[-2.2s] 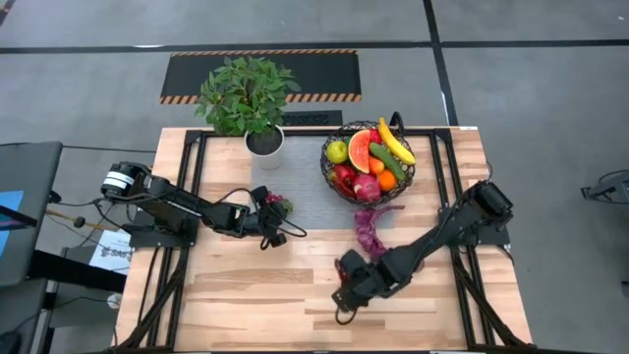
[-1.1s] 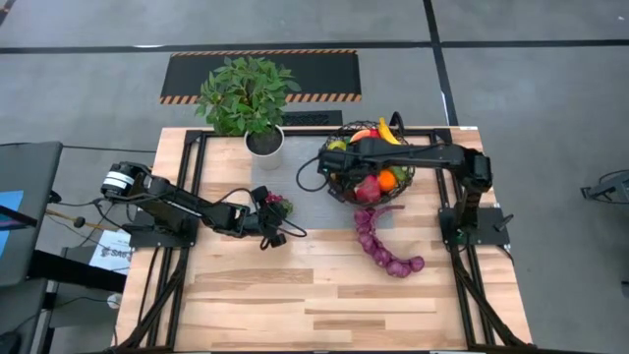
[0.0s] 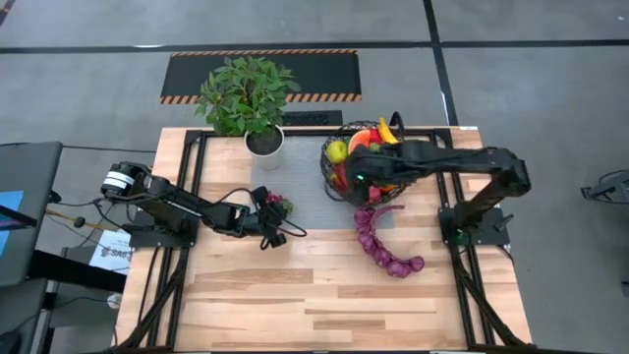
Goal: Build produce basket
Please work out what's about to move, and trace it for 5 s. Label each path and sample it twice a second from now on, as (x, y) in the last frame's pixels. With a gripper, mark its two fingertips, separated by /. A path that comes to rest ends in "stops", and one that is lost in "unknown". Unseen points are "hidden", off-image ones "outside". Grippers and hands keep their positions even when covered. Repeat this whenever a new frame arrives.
bunch of purple grapes: (274, 205) (274, 205) (274, 205) (273, 204) (272, 203) (271, 203) (270, 203) (275, 205) (294, 205) (305, 209) (306, 208)
robot's left gripper: (287, 211)/(287, 211) (287, 212)/(287, 212) (293, 214)/(293, 214) (304, 216)/(304, 216) (315, 219)/(315, 219) (293, 207)/(293, 218) (280, 203)/(280, 215) (284, 209)/(284, 209) (298, 203)/(298, 203) stops
robot's right gripper: (350, 182)/(363, 168) (360, 183)/(374, 168) (363, 195)/(377, 179) (369, 198)/(385, 183) (372, 211)/(387, 195) (373, 213)/(387, 197) (371, 213)/(386, 197) (370, 214)/(384, 198) (370, 215)/(384, 199) (342, 225)/(354, 209) (315, 218)/(326, 194)

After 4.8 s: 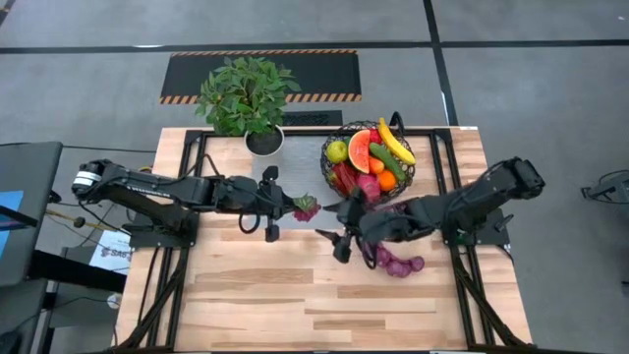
bunch of purple grapes: (306, 208) (308, 207) (310, 206) (312, 206) (314, 206) (359, 173) (376, 162) (370, 166) stops
robot's left gripper: (302, 205)/(302, 205) (304, 204)/(304, 204) (307, 203)/(307, 203) (308, 202)/(308, 202) (306, 197)/(307, 212) (290, 197)/(289, 216) (290, 195)/(291, 214) (289, 194)/(291, 213) (287, 196)/(289, 215) (286, 199)/(287, 218) (287, 202)/(287, 221)
robot's right gripper: (316, 230)/(324, 208) (313, 219)/(322, 193) (305, 223)/(312, 196) (302, 215)/(306, 201) (305, 212)/(307, 203) (335, 179)/(339, 171) (366, 177)/(374, 165) (367, 179)/(377, 161) (372, 194)/(383, 177) (373, 231)/(386, 215) (373, 261)/(387, 245)

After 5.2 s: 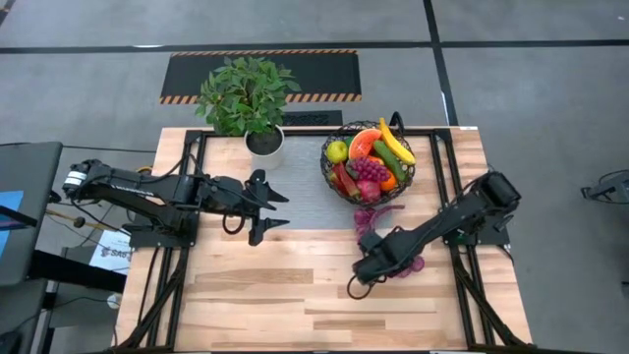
string of purple onions: (381, 246) (379, 251) (374, 262) (361, 240) (360, 179) (358, 141) (348, 160) (354, 168) (361, 173) stops
robot's right gripper: (372, 263)/(386, 248) (372, 270)/(382, 258) (370, 275)/(379, 265) (368, 254)/(377, 242) (367, 194)/(376, 181) (373, 157)/(381, 144) (359, 168)/(363, 155) (359, 181)/(364, 168) (368, 185)/(375, 168) (371, 179)/(379, 163) (378, 163)/(388, 147)

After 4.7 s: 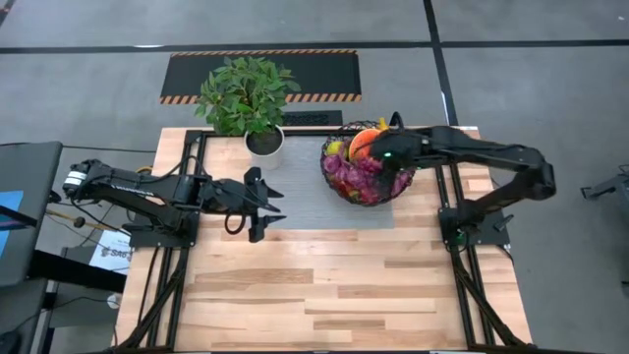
robot's left gripper: (283, 196)/(284, 215) (284, 195)/(286, 214) (271, 192)/(269, 213) (249, 190)/(246, 208) (253, 203)/(248, 219) (254, 209)/(248, 224) (247, 211)/(238, 227) (244, 187)/(246, 201) (246, 202)/(242, 217) (246, 194)/(245, 208) (246, 194)/(245, 207)
robot's right gripper: (372, 175)/(381, 158) (387, 157)/(398, 142) (394, 154)/(405, 139) (410, 172)/(416, 161) (400, 180)/(406, 170) (395, 184)/(400, 173) (394, 186)/(399, 174) stops

